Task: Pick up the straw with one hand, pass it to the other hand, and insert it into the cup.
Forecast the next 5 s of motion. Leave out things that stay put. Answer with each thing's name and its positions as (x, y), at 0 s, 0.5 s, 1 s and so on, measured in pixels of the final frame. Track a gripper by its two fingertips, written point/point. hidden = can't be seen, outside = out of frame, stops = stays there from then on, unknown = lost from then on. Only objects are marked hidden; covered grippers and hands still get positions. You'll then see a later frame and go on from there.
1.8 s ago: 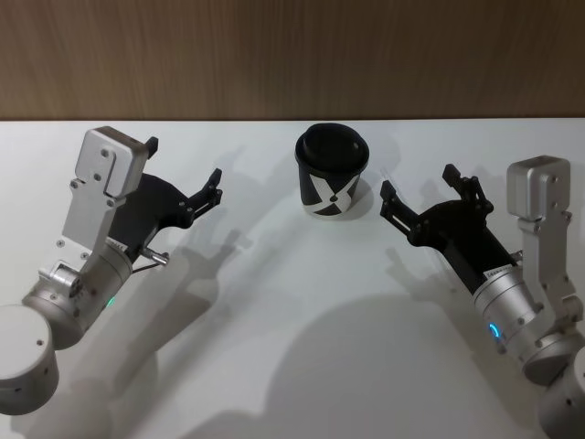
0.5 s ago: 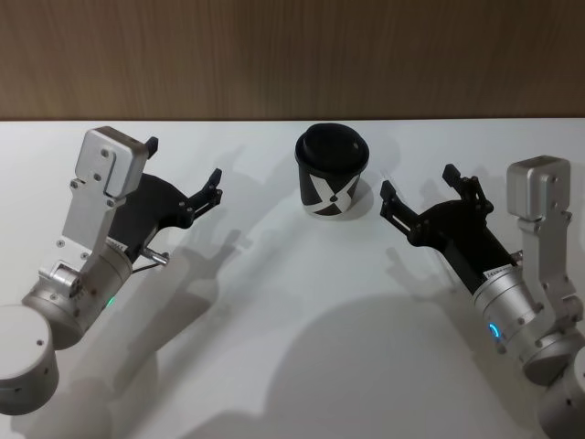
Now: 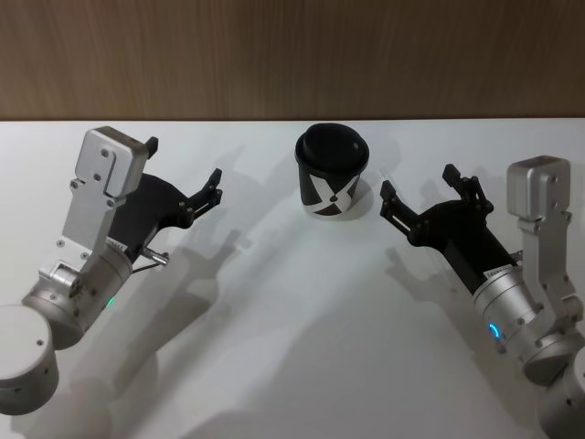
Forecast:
robot's right gripper: (387, 185)/(448, 168) (389, 192)/(450, 175) (397, 210)/(456, 190) (400, 221)/(457, 202) (399, 240)/(454, 219) (402, 253)/(456, 230) (403, 258)/(456, 235) (401, 262)/(453, 239) (400, 266)/(452, 242) (404, 247)/(457, 221) (406, 236)/(460, 210)

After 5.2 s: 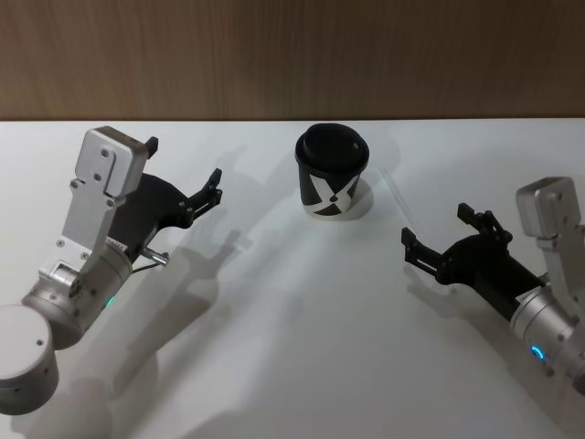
translucent white straw: (416, 226) (416, 226) (416, 226) (416, 226) (416, 226) (416, 226) (416, 226) (409, 229) (401, 233) (404, 221) (407, 188)
robot's right gripper: (407, 232)/(462, 208) (407, 235)/(461, 210) (404, 251)/(456, 228) (405, 258)/(457, 237) (406, 265)/(457, 245) (406, 270)/(456, 249) (408, 271)/(451, 253) (419, 268)/(440, 258) (430, 266)/(433, 264) (434, 260)/(435, 259) (450, 231)/(452, 230)

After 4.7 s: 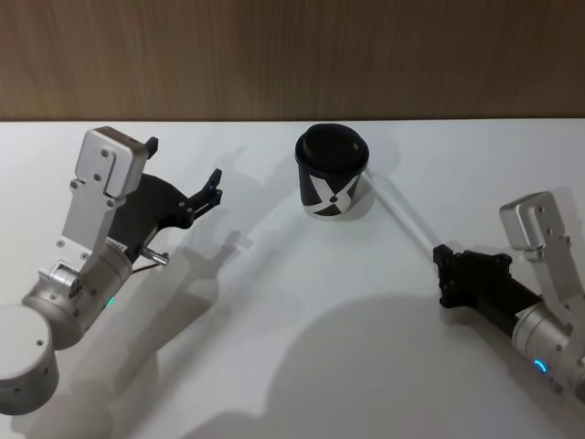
translucent white straw: (405, 217) (409, 169) (413, 121) (382, 103) (343, 92) (328, 88) (324, 88) stops
robot's left gripper: (155, 140)/(216, 172) (155, 140)/(216, 172) (155, 140)/(216, 172) (155, 140)/(216, 172) (157, 140)/(218, 172) (169, 128)/(227, 161) (193, 103)/(247, 133) (236, 86)/(281, 108) (263, 78)/(299, 91) (271, 66)/(297, 66) (284, 59)/(304, 55)
robot's right gripper: (439, 251)/(441, 250) (459, 214)/(461, 213) (465, 173)/(468, 171) (434, 157)/(437, 155) (409, 152)/(412, 150) (402, 152)/(404, 149) stops

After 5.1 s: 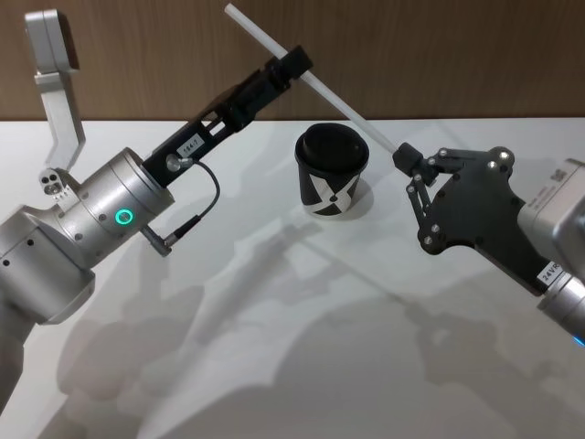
translucent white straw: (324, 88) (323, 90) (322, 91) (325, 92) (333, 92) (341, 92) (362, 78) (377, 67) (378, 65) (369, 64) (362, 63)
robot's left gripper: (286, 58)/(306, 54) (296, 54)/(307, 51) (298, 55)/(301, 55) (297, 56)/(298, 56) (301, 57)/(302, 57) (325, 57)/(327, 57) (357, 42)/(360, 43) (384, 31)/(386, 33) (385, 33)/(387, 35) (378, 34)/(380, 36) (372, 34)/(374, 36)
robot's right gripper: (399, 152)/(401, 149) (399, 152)/(402, 149) (399, 152)/(402, 149) (396, 153)/(402, 146) (379, 164)/(411, 128) (366, 181)/(427, 112) stops

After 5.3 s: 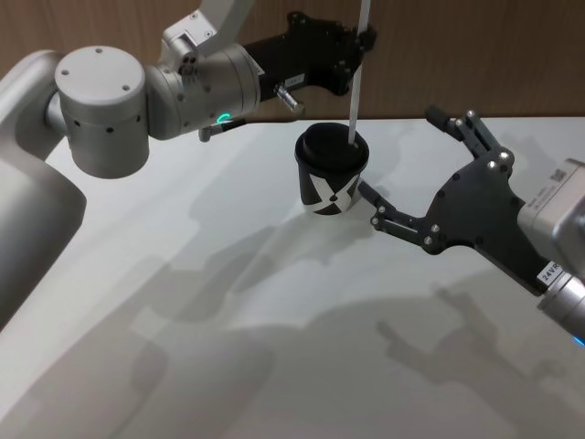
translucent white straw: (358, 62) (358, 62) (357, 62) (356, 80) (354, 99) (354, 116) (356, 131) (357, 144) stops
robot's left gripper: (369, 32)/(371, 34) (370, 29)/(372, 31) (369, 34)/(371, 36) (370, 43)/(372, 46) (365, 66)/(367, 68) (358, 80)/(368, 88) (349, 74)/(380, 101) (340, 77)/(382, 120) (336, 69)/(378, 115) (333, 56)/(377, 105) (332, 54)/(377, 103)
robot's right gripper: (364, 184)/(429, 111) (364, 184)/(429, 111) (364, 184)/(429, 111) (364, 184)/(429, 111) (364, 184)/(429, 111) (364, 184)/(429, 111) (364, 181)/(430, 108) (363, 139)/(437, 75) (359, 81)/(441, 40) (340, 66)/(421, 39) (332, 60)/(413, 37)

